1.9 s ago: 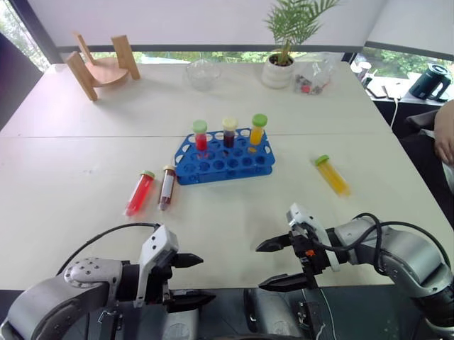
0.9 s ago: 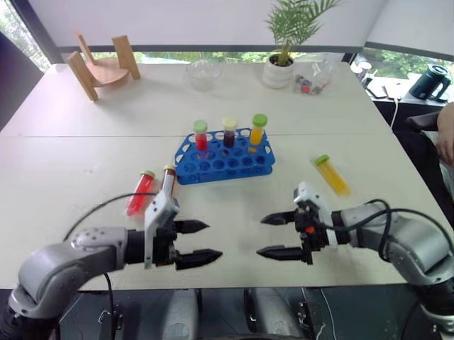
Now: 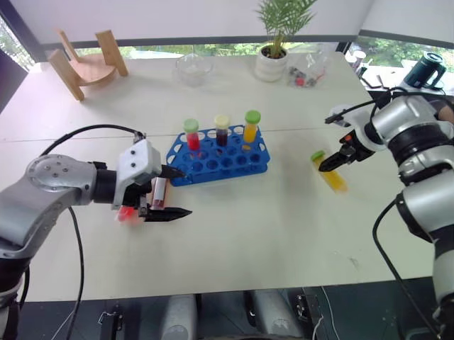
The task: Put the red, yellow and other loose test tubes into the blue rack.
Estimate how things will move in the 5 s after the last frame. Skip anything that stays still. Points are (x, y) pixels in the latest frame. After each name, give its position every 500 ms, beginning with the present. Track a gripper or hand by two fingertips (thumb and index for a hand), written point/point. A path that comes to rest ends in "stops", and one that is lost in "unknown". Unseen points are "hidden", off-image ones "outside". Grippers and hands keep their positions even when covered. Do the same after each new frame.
yellow test tube with green cap: (329, 171) (323, 162) (271, 127) (259, 131) (251, 136) (253, 137) (254, 139) (252, 142) (252, 148) (253, 150) (257, 151)
left gripper: (186, 175)/(192, 212) (180, 171)/(189, 205) (162, 163)/(173, 191) (160, 157)/(171, 183) (161, 160)/(173, 186) (160, 163)/(173, 187) (160, 162)/(171, 187) (160, 164)/(169, 183) (160, 167)/(165, 175) (167, 168)/(170, 174) (170, 183)/(174, 190)
right gripper: (328, 160)/(319, 169) (318, 156)/(310, 161) (277, 116)/(261, 121) (266, 120)/(249, 124) (258, 125)/(242, 130) (260, 126)/(244, 131) (261, 128)/(245, 134) (261, 124)/(244, 137) (265, 116)/(244, 142) (256, 126)/(238, 158) (246, 135)/(229, 169)

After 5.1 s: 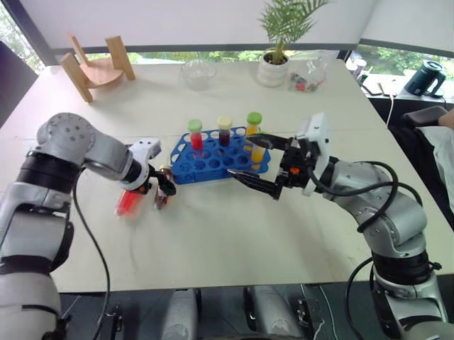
dark brown test tube with cream cap: (162, 188) (147, 188) (147, 172) (176, 148) (210, 144) (236, 141) (233, 142) (234, 142) (234, 147) (233, 155) (229, 157)
red test tube with green cap: (131, 194) (123, 193) (123, 193) (125, 192) (126, 191) (127, 191) (127, 191) (128, 190) hidden hidden (121, 195)
left gripper: (171, 186)/(175, 193) (151, 181)/(156, 184) (155, 164)/(160, 170) (180, 138)/(187, 144) (211, 134)/(221, 141) (236, 130)/(248, 139) (231, 132)/(243, 141) (233, 132)/(245, 140) (227, 136)/(240, 151) (218, 143)/(232, 168) (145, 148)/(152, 158)
right gripper: (244, 137)/(227, 171) (243, 142)/(223, 174) (250, 153)/(235, 187) (258, 158)/(244, 189) (268, 161)/(255, 188) (277, 162)/(265, 187) (275, 160)/(263, 185) (276, 159)/(262, 184) (274, 158)/(260, 183) (271, 159)/(258, 184) (249, 181)/(245, 213)
human hand: outside outside (452, 143)/(445, 141) (442, 143)/(432, 146) (438, 138)/(427, 142) (433, 135)/(423, 140) (438, 142)/(422, 141) (440, 145)/(423, 143) (438, 145)/(422, 143) (436, 145)/(420, 141) (432, 141)/(416, 138)

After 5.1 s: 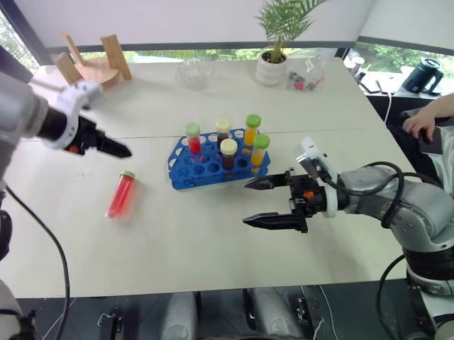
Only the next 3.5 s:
red test tube with green cap: (121, 195) (119, 193) (120, 189) (156, 143) (191, 130) (207, 146) (204, 151) (201, 156)
left gripper: (128, 149)/(132, 155) (124, 175)/(129, 182) (128, 177)/(133, 183) (156, 132)/(166, 136) (185, 119)/(199, 125) (199, 135)/(215, 143) (193, 135)/(210, 149) (186, 135)/(205, 154)
right gripper: (244, 186)/(242, 220) (244, 186)/(240, 220) (246, 186)/(240, 219) (259, 173)/(252, 202) (266, 164)/(259, 190) (267, 164)/(259, 189) stops
human hand: (431, 140)/(415, 137) (432, 139)/(416, 137) (433, 140)/(418, 138) (436, 144)/(421, 141) stops

